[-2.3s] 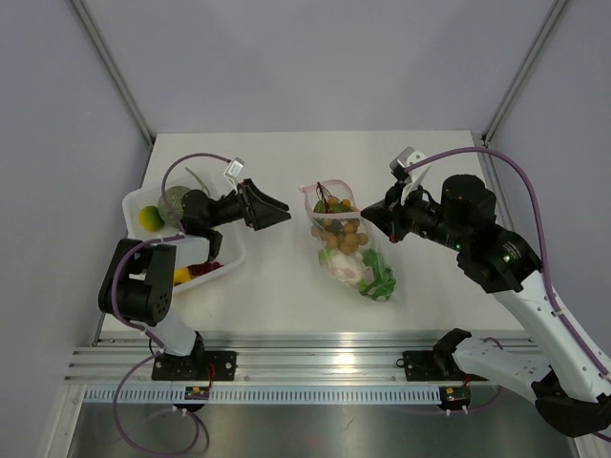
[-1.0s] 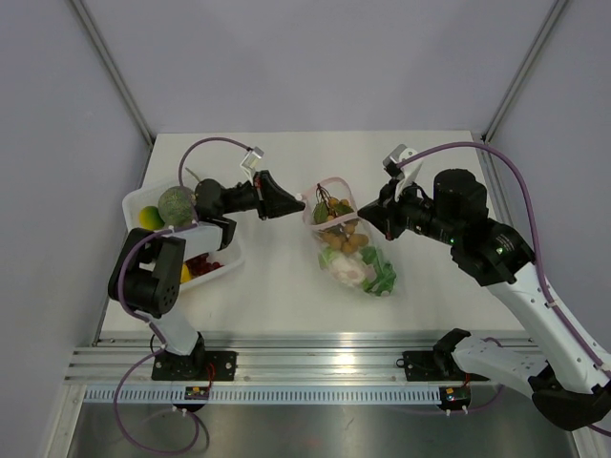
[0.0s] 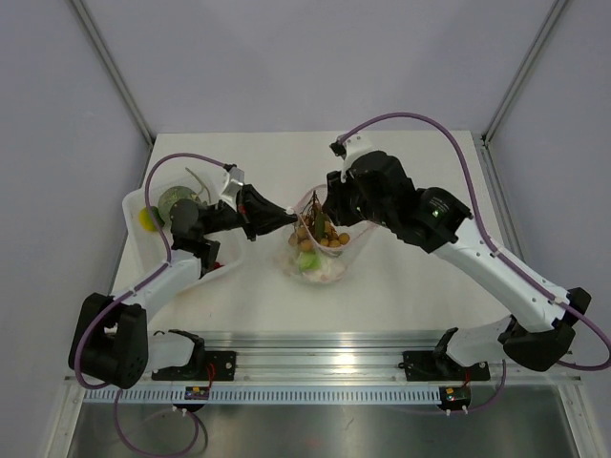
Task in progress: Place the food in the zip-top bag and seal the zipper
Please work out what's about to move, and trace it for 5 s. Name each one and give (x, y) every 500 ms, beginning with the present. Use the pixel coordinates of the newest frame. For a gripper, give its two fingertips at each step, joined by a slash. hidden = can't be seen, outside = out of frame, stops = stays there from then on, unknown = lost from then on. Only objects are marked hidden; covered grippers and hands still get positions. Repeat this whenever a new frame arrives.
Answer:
robot's right gripper: (324, 207)/(332, 204) (310, 223)/(327, 215) (306, 205)/(320, 200) (319, 201)/(319, 201) (326, 199)/(326, 199) (324, 214)/(324, 214) (322, 213)/(334, 203) (307, 202)/(318, 190) (295, 218)/(301, 203) (294, 221)/(297, 211) (289, 220)/(293, 209)

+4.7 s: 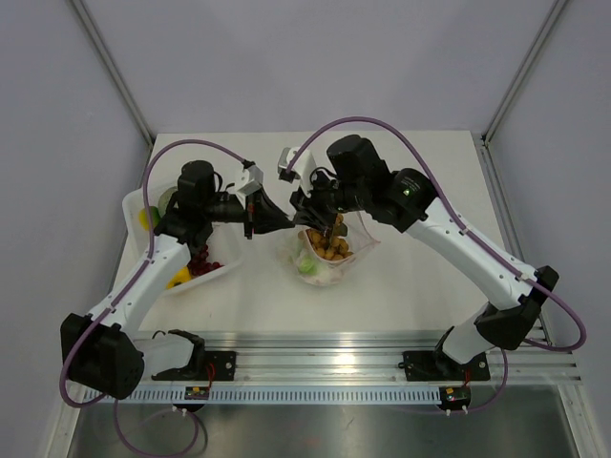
clear zip-top bag with food: (327, 246) (327, 247) (327, 248) (327, 249) (327, 248) (317, 249) (310, 250) stops
robot's left gripper: (295, 223)/(295, 223) (294, 225)/(294, 225) (293, 225)/(293, 225) (289, 220)/(289, 220) (286, 208)/(286, 208) (282, 202)/(282, 202) stops
robot's right gripper: (294, 220)/(298, 210) (288, 220)/(291, 213) (290, 218)/(290, 218) (305, 222)/(305, 222) (326, 221)/(326, 221) (333, 230)/(346, 214) (340, 220)/(341, 220) (316, 241)/(316, 240) (322, 254)/(325, 253) (312, 252)/(315, 251) (313, 255)/(315, 254)

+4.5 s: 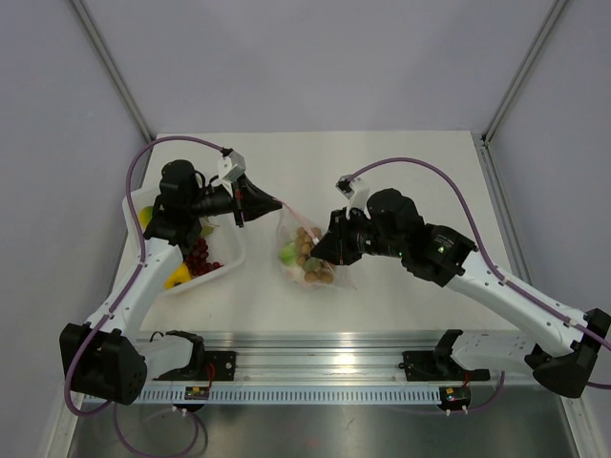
robot's right gripper: (312, 252)/(315, 251) (313, 255)/(315, 254) (326, 245)/(334, 241) (324, 249)/(331, 246) (322, 250)/(329, 248) (327, 251)/(327, 251) (332, 257)/(332, 257) (342, 266)/(342, 266) (344, 268)/(346, 267) (344, 262)/(353, 258) (338, 257)/(351, 252)

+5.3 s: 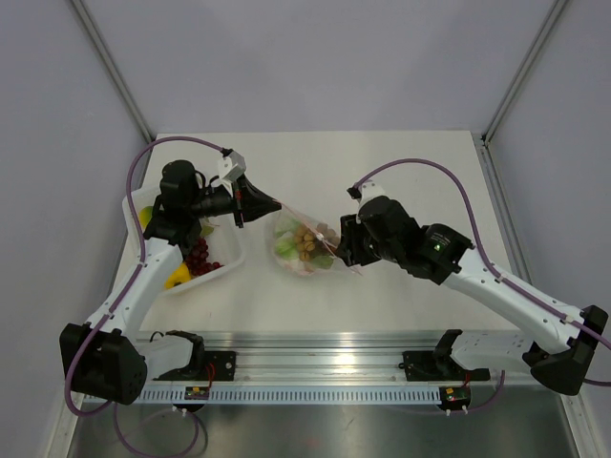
robot's left gripper: (282, 205)/(282, 205) (282, 205)/(282, 205) (282, 205)/(282, 205) (282, 208)/(282, 208) (281, 204)/(281, 204) (281, 203)/(281, 203) (281, 203)/(281, 203) (281, 203)/(281, 203) (281, 204)/(281, 204) (281, 204)/(281, 204) (279, 191)/(279, 191)
robot's right gripper: (338, 251)/(351, 247) (337, 257)/(348, 254) (337, 261)/(337, 261) (338, 261)/(338, 261) (340, 256)/(352, 252) (339, 245)/(351, 240) (321, 233)/(336, 221) (325, 218)/(335, 206) (322, 228)/(328, 216) (325, 225)/(325, 225) (345, 246)/(345, 246)

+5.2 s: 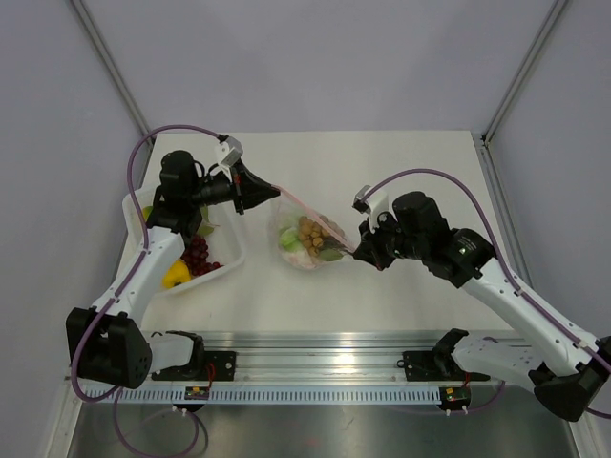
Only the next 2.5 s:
clear zip-top bag with food: (307, 234) (313, 231) (330, 216) (346, 205) (362, 194) (376, 185)
robot's left gripper: (279, 190)/(279, 190) (278, 187)/(278, 187) (299, 160)/(299, 160) (303, 117)/(310, 135) (259, 142)/(284, 159) (223, 222)/(253, 230)
robot's right gripper: (357, 253)/(357, 253) (364, 252)/(364, 252) (401, 187)/(401, 187) (402, 174)/(425, 166) (410, 211)/(446, 216) (421, 229)/(455, 242)

